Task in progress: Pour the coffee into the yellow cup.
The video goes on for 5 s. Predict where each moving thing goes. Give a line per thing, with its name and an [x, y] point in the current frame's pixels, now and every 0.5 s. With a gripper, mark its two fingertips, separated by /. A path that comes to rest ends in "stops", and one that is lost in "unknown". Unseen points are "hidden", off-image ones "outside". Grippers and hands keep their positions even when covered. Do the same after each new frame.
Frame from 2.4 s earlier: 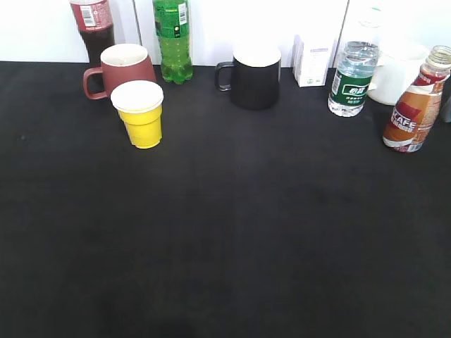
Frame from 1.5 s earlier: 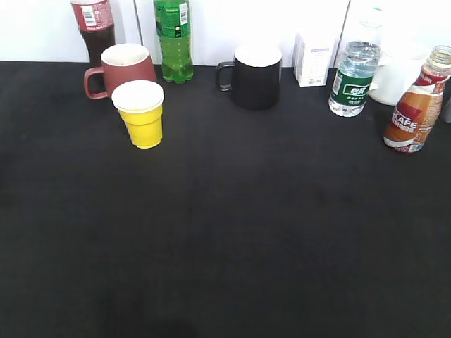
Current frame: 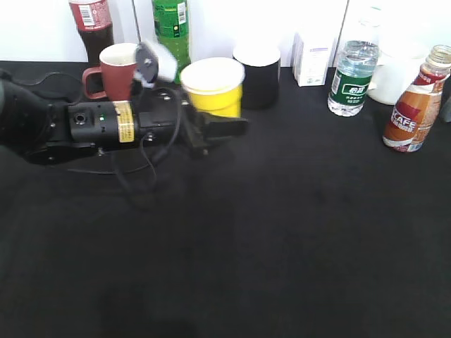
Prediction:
yellow paper cup: [214, 95] [230, 117] [231, 118] [231, 118] [254, 117] [282, 115] [310, 113] [315, 119] [317, 131] stops
Nescafe coffee bottle: [416, 103] [416, 103] [416, 103] [416, 103] [408, 83] [399, 58] [389, 34] [382, 39] [381, 38] [379, 41] [381, 33]
robot's left gripper: [226, 112]/[240, 126] [248, 136]/[256, 156] [247, 136]/[256, 156] [247, 136]/[256, 156] [247, 136]/[256, 156] [290, 134]/[301, 157] [315, 132]/[328, 155] [321, 140]/[333, 165] [324, 152]/[332, 180] stops
robot's right gripper: outside outside outside [398, 129]/[442, 131] [389, 113]/[421, 115] [380, 59]/[415, 41] [358, 53]/[383, 9] [363, 50]/[381, 4] [364, 44]/outside [366, 43]/outside [368, 30]/outside

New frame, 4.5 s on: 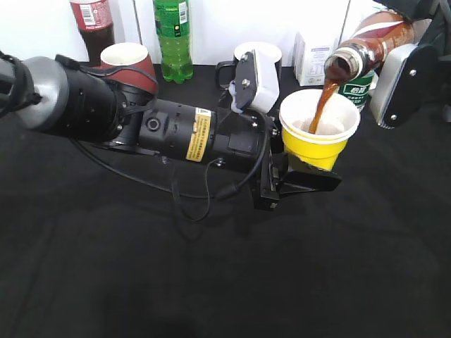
yellow paper cup: [317, 132] [317, 132] [317, 133] [300, 120] [159, 78] [125, 91] [129, 111] stops
Nescafe coffee bottle: [379, 41] [381, 33] [382, 32] [393, 28] [392, 35] [392, 35] [392, 35] [415, 42] [388, 103] stops
robot's left gripper: [323, 153]/[332, 181] [323, 153]/[332, 181] [323, 154]/[331, 181] [305, 142]/[316, 166] [170, 97]/[183, 109] [136, 112]/[153, 121] [137, 119]/[158, 132] [100, 143]/[126, 155] [90, 92]/[117, 113] [83, 150]/[112, 169] [1, 109]/[44, 119]
robot's right gripper: [366, 43]/outside [368, 29]/outside [367, 37]/outside [344, 53]/[377, 37] [347, 65]/[379, 51] [347, 65]/[380, 52] [347, 65]/[380, 52] [374, 67]/[410, 60] [354, 123]/[386, 119] [377, 142]/[417, 138] [440, 118]/outside

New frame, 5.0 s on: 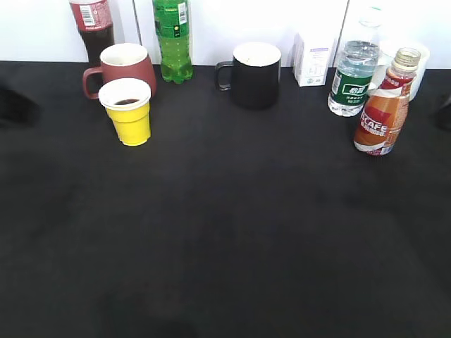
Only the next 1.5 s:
robot's left gripper: outside/[27, 111] outside stops
robot's right gripper: [443, 119]/outside outside stops

